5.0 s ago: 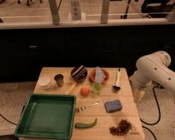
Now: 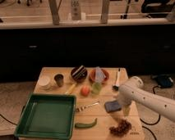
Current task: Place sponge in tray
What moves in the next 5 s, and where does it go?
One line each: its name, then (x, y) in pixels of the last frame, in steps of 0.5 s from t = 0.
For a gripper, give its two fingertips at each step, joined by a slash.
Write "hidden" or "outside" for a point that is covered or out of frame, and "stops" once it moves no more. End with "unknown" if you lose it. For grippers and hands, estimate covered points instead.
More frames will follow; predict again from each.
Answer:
robot's right gripper: (125, 116)/(115, 100) (124, 117)/(114, 100) (123, 118)/(114, 101) (122, 118)/(113, 101) (122, 118)/(113, 101) (122, 119)/(113, 102) (121, 119)/(113, 102) stops

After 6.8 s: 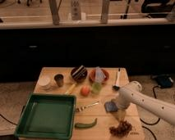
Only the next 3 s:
blue-gray sponge: (113, 106) (113, 106) (113, 107) (112, 108) (113, 109) (114, 110) (114, 111)
robot's right gripper: (120, 120)/(113, 103) (120, 121)/(113, 103) (119, 121)/(112, 103) (118, 120)/(111, 103) (115, 115)/(113, 108) (115, 112)/(114, 111) (115, 111)/(115, 110)

